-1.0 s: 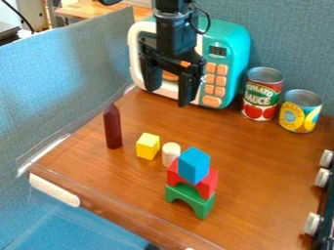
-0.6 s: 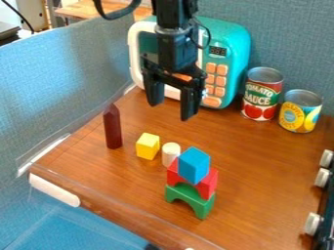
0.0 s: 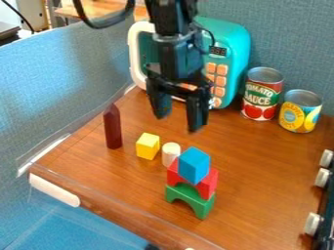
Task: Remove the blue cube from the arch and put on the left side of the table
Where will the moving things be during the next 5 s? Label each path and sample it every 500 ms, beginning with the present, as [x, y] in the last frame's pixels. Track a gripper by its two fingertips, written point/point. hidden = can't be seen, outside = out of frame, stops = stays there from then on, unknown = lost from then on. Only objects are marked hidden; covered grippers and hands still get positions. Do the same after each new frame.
blue cube: [194, 165] [194, 165] [194, 165] [194, 165] [194, 165] [185, 158] [168, 130] [151, 128] [134, 136] [139, 154] [138, 165]
black robot gripper: [163, 116]/[195, 130] [174, 131]/[205, 149] [177, 138]/[207, 156] [179, 147]/[205, 162] [180, 156]/[203, 169] [173, 153]/[194, 164] [156, 126]/[176, 135] [140, 125]/[160, 132] [122, 133]/[142, 139] [128, 150]/[146, 158] [126, 161]/[144, 169]

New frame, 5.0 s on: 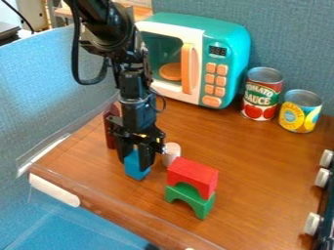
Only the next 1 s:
black robot gripper: [126, 161]/[144, 169] [123, 160]/[148, 169] [127, 133]/[158, 145]

